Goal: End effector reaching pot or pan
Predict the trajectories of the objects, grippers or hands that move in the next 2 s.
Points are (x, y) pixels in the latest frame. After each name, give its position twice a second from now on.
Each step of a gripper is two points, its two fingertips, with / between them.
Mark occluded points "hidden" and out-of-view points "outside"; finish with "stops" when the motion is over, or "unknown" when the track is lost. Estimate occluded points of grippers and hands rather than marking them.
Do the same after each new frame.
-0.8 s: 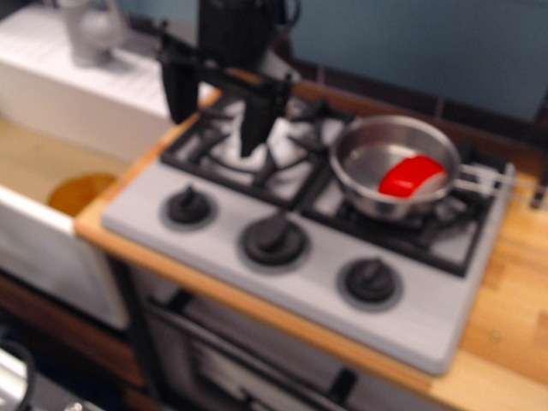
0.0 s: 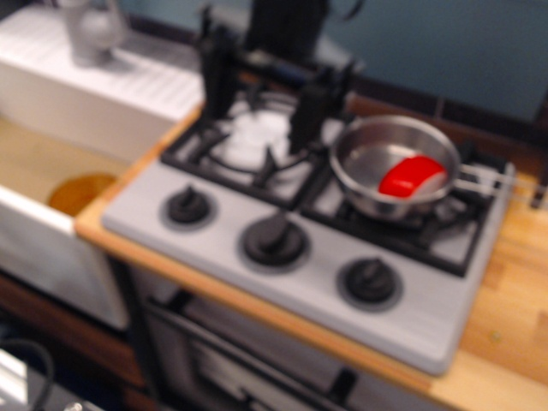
black robot gripper: (216, 119)/(296, 153) (256, 114)/(334, 143) (277, 125)/(347, 148) (287, 131)/(351, 152) (283, 135)/(344, 154)

